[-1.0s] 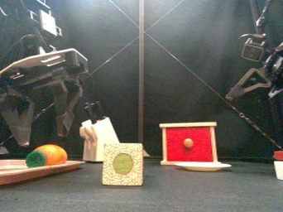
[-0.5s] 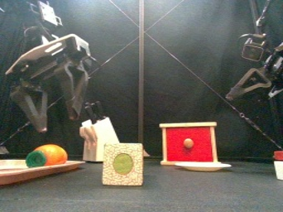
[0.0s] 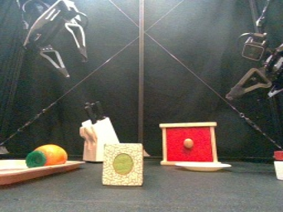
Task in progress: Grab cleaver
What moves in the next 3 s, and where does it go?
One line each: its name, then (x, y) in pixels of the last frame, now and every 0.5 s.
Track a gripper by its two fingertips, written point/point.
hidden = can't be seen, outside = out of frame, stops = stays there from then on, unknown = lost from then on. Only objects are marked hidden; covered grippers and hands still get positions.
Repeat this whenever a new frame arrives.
robot's left gripper: (70, 73)/(86, 59) (72, 89)/(86, 82) (74, 99)/(88, 96) (78, 103)/(92, 101) (79, 107)/(93, 105) (82, 107)/(92, 105) (86, 104)/(94, 102)

